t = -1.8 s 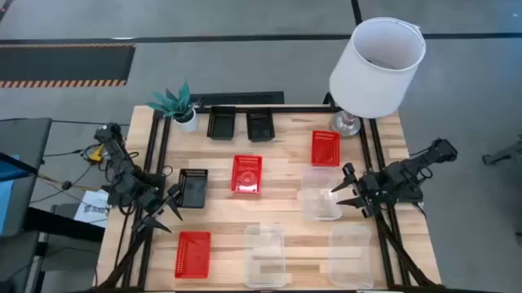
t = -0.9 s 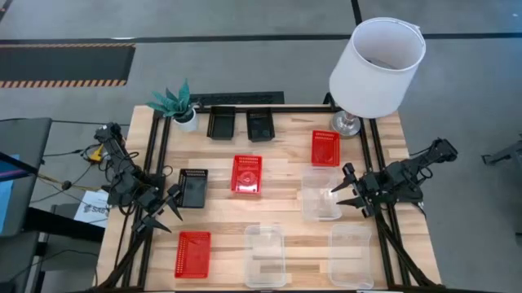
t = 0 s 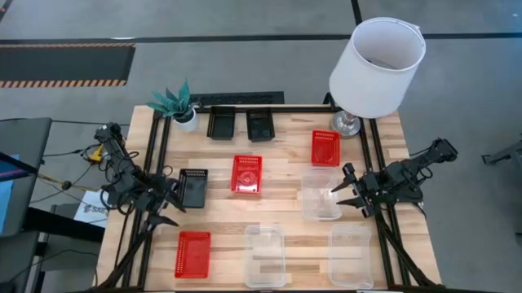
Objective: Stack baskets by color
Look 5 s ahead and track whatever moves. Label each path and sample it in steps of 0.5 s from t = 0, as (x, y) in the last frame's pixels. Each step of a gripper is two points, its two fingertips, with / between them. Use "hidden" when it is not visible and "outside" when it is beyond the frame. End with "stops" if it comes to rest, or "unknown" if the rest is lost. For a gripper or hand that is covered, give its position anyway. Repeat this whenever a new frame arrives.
black basket: (192, 188) (192, 188) (192, 188) (192, 188) (192, 188) (192, 188) (192, 188) (192, 188) (192, 188) (194, 188) (203, 187)
robot's left gripper: (185, 216)/(177, 228) (185, 219)/(175, 228) (192, 205)/(185, 210) (192, 179)/(187, 179) (184, 158)/(177, 159) (196, 151)/(197, 152) (207, 198)/(214, 199) (176, 181)/(185, 183) (175, 185)/(189, 187) (174, 191)/(188, 195) (196, 193)/(209, 196)
robot's right gripper: (337, 204)/(332, 192) (337, 204)/(332, 192) (337, 204)/(332, 192) (342, 190)/(336, 180) (361, 168)/(352, 159) (379, 157)/(368, 147) (363, 150)/(354, 145) (327, 158)/(328, 152) (319, 166)/(323, 159) stops

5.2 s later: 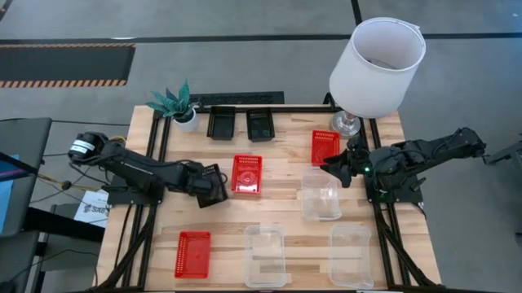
black basket: (209, 186) (216, 183) (222, 190) (222, 190) (223, 184) (223, 178) stops
red basket: (193, 255) (193, 255) (193, 255) (193, 255) (193, 255) (193, 255) (193, 255) (193, 255) (193, 255) (202, 248) (212, 240)
robot's left gripper: (195, 185)/(208, 187) (204, 174)/(217, 177) (203, 208)/(215, 211) (213, 220)/(226, 220) (214, 204)/(228, 204) (213, 198)/(226, 198) (191, 238)/(206, 238) (171, 239)/(186, 241) (177, 246)/(191, 248) (185, 245)/(186, 245) (197, 240)/(197, 240)

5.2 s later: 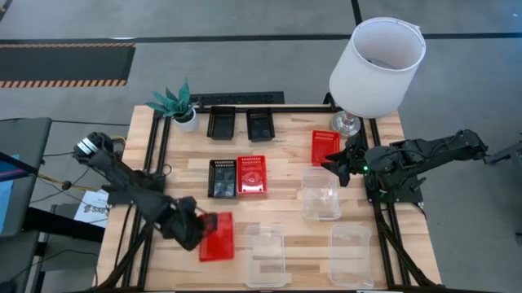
red basket: (216, 237) (232, 186) (244, 171) (251, 168) stops
robot's left gripper: (206, 225)/(206, 225) (222, 173)/(222, 173) (235, 157)/(235, 157) (240, 160)/(240, 160) (244, 159)/(244, 159) (241, 161)/(241, 161) stops

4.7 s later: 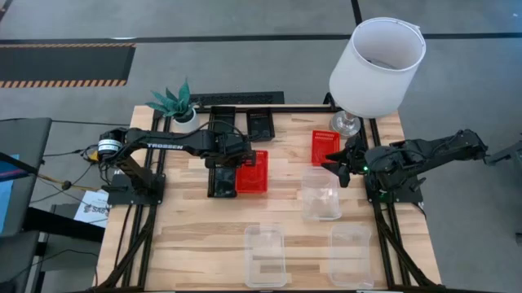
red basket: (325, 148) (325, 148) (325, 148) (325, 148) (326, 148) (328, 148) (323, 146) (311, 134) (296, 129) (286, 127) (282, 128)
robot's left gripper: (240, 164)/(240, 164) (240, 163)/(243, 163) (239, 162)/(244, 162) (252, 152)/(256, 153) (249, 148)/(253, 149) (245, 147)/(249, 148) (242, 146)/(247, 146) (245, 140)/(254, 141) (256, 133)/(265, 134) (261, 127)/(270, 128) (263, 127)/(272, 128)
robot's right gripper: (320, 165)/(325, 157) (320, 165)/(325, 157) (320, 164)/(325, 157) (337, 153)/(348, 152) (334, 154)/(345, 152) (338, 152)/(342, 151) (334, 147)/(334, 147) (321, 132)/(321, 132) (305, 126)/(305, 126) (299, 126)/(299, 126) (296, 127)/(296, 126)

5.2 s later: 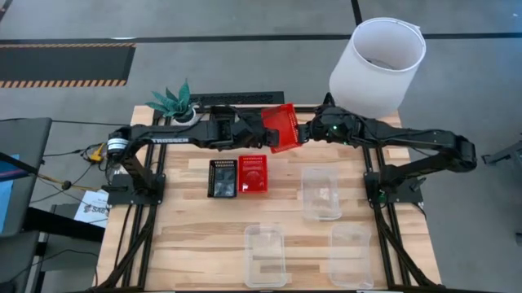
red basket: (281, 129) (279, 129) (267, 140) (256, 158) (253, 167) (252, 171) stops
robot's left gripper: (268, 134)/(274, 135) (267, 134)/(268, 134) (259, 144)/(259, 144) (244, 161)/(244, 161) (241, 169)/(241, 169) (239, 173)/(239, 173) (241, 173)/(241, 173) (241, 173)/(241, 173) (239, 172)/(243, 172) (234, 157)/(240, 156) (210, 131)/(217, 130)
robot's right gripper: (294, 127)/(294, 127) (295, 128)/(295, 128) (296, 127)/(302, 125) (311, 127)/(317, 124) (310, 130)/(316, 127) (310, 130)/(316, 127) (310, 130)/(316, 127) (310, 130)/(316, 127) (310, 130)/(316, 127) (310, 131)/(316, 128) (290, 139)/(298, 136)

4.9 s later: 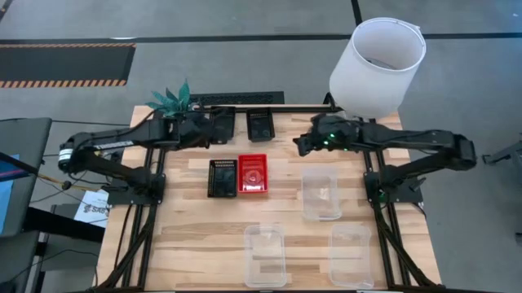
black basket: (221, 123) (221, 123) (221, 123) (221, 123) (224, 122) (229, 120) (224, 158) (222, 173) stops
robot's left gripper: (214, 132)/(219, 132) (204, 123)/(214, 124) (206, 128)/(214, 130) (209, 129)/(210, 129) (208, 123)/(208, 123) (216, 128)/(216, 128) (211, 166)/(211, 166) (208, 180)/(208, 180) stops

